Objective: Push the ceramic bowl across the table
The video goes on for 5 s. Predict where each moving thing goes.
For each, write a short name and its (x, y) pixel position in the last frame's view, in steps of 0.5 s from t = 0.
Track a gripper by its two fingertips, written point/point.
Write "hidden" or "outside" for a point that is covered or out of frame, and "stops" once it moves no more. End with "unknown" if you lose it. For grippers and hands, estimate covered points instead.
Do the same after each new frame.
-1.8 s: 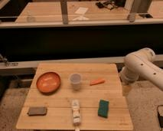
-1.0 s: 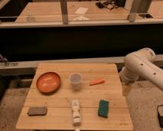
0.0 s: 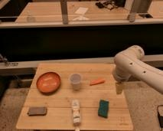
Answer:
robot's right gripper: (118, 92)/(113, 74) (114, 90)/(108, 72) (108, 88)/(101, 70) (99, 85)/(91, 68) (89, 84)/(81, 68) (83, 82)/(75, 67) (78, 80)/(69, 67) (75, 80)/(66, 67) (72, 78)/(64, 66) (71, 77)/(62, 66) (69, 77)/(60, 66)

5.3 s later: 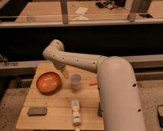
robot's right gripper: (67, 77)/(60, 67) (65, 77)/(60, 70) (64, 76)/(61, 73) (63, 76)/(62, 74) (63, 77)/(61, 75) (63, 78)/(61, 76) (63, 78)/(61, 77) (63, 79)/(61, 78) (62, 79)/(60, 78) stops

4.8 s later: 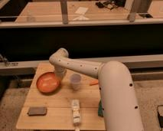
robot's right gripper: (61, 80)/(60, 79) (61, 80)/(60, 80) (61, 81)/(59, 80) (61, 81)/(59, 80) (60, 81)/(58, 81) (60, 82)/(58, 81) (59, 82)/(57, 82) (58, 83)/(56, 83) (57, 85)/(55, 85) (57, 86)/(55, 86) (56, 87)/(54, 87)

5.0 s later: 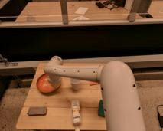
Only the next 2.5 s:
orange ceramic bowl: (49, 83) (49, 84) (49, 85) (50, 85) (51, 86) (52, 86)
robot's right gripper: (56, 87)/(54, 87) (57, 88)/(55, 88) (58, 89)/(56, 89) (60, 89)/(58, 90) (61, 90)/(60, 90) (61, 90)/(60, 90)

